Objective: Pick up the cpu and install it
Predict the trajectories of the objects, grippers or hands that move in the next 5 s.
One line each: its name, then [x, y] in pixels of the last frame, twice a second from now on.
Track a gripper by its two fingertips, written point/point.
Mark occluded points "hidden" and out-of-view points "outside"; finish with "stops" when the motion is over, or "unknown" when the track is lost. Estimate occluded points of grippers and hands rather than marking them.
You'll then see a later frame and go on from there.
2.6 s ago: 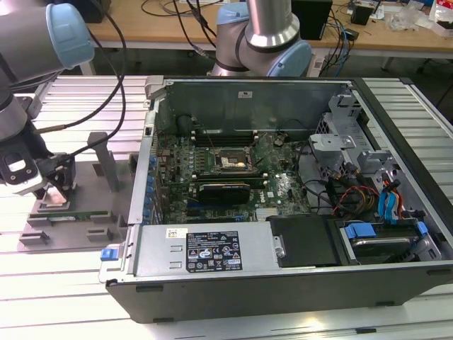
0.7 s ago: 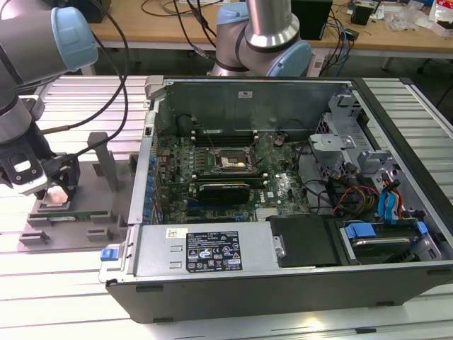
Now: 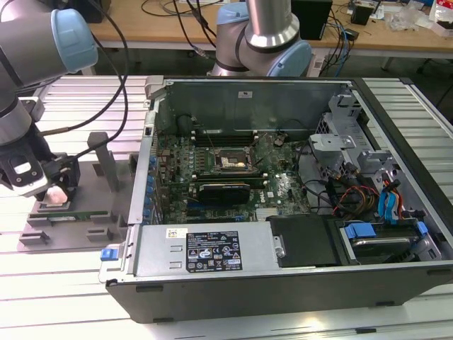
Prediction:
square silver CPU chip: [57, 195] [57, 195] [57, 195] [57, 195] [56, 194] [55, 193] [54, 192] [53, 190] [52, 189] [51, 187] [49, 186]
gripper: [73, 197]/[46, 199] [74, 198]/[46, 199] [73, 198]/[47, 200] [72, 198]/[48, 200] [72, 198]/[49, 200] [71, 197]/[48, 199] [70, 195]/[46, 196] [69, 193]/[45, 195] [68, 192]/[44, 194] stops

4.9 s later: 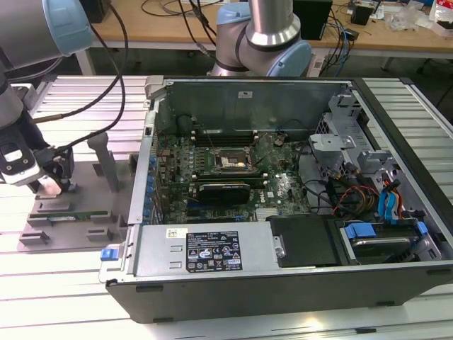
square silver CPU chip: [50, 186] [48, 184] [47, 182] [45, 180] [43, 178] [42, 176] [40, 175] [38, 172] [36, 170] [34, 168] [32, 165]
gripper: [67, 190]/[42, 191] [66, 188]/[41, 190] [64, 186]/[39, 187] [62, 183]/[37, 185] [62, 182]/[36, 183] [61, 180]/[35, 182] [60, 179]/[34, 180] [58, 177]/[32, 178] [57, 175]/[31, 176] [55, 172]/[29, 174] [54, 170]/[27, 172]

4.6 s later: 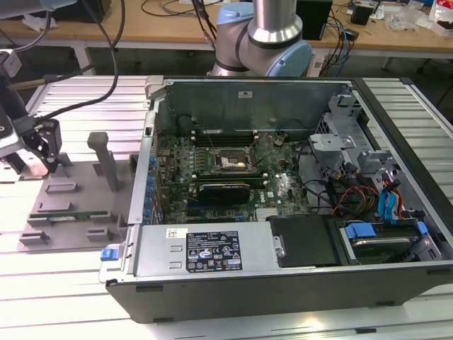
square silver CPU chip: [33, 167] [31, 165] [30, 162] [28, 160] [26, 158] [25, 156] [23, 155] [21, 153] [20, 152] [18, 150] [17, 148]
gripper: [55, 172]/[28, 173] [54, 170]/[27, 171] [52, 168]/[25, 170] [51, 166]/[23, 168] [48, 162]/[20, 164] [47, 161]/[19, 162] [46, 159]/[17, 161] [44, 157]/[15, 159] [43, 156]/[14, 157] [42, 154]/[12, 155] [40, 152]/[11, 154]

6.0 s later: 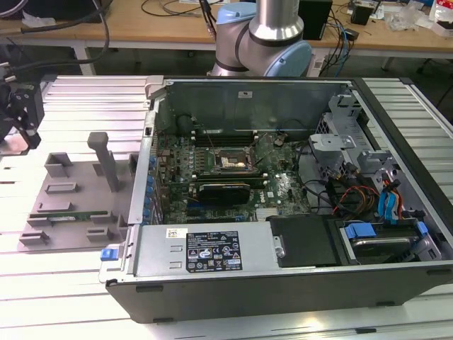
square silver CPU chip: [14, 144] [13, 143] [10, 141] [8, 138] [7, 137] [5, 129] [0, 119] [3, 119] [8, 119] [18, 119] [28, 119]
gripper: [38, 149]/[7, 150] [36, 147]/[6, 149] [34, 145]/[4, 147] [32, 143]/[1, 144] [31, 141]/[0, 143] [29, 134]/outside [23, 125]/outside [24, 124]/outside [33, 124]/[0, 126] [45, 124]/[13, 126] [56, 124]/[24, 125]

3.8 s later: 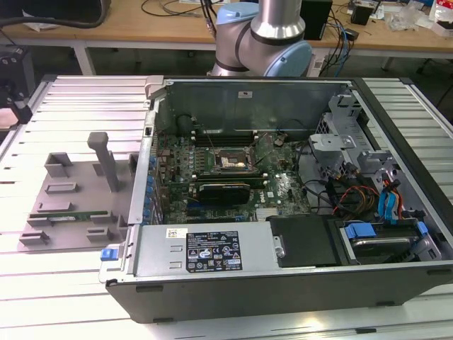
square silver CPU chip: [4, 119] [14, 119] [24, 119] [34, 119] [44, 119] [55, 119] [66, 119] [75, 119] [82, 119] [91, 119] [98, 119]
gripper: [28, 124]/outside [42, 124]/[10, 126] [51, 124]/[18, 125] [61, 124]/[29, 125] [68, 124]/[36, 125] [78, 124]/[46, 125] [88, 124]/[57, 125] [98, 123]/[67, 125] [105, 123]/[73, 125] [113, 123]/[82, 125] [120, 123]/[89, 125]

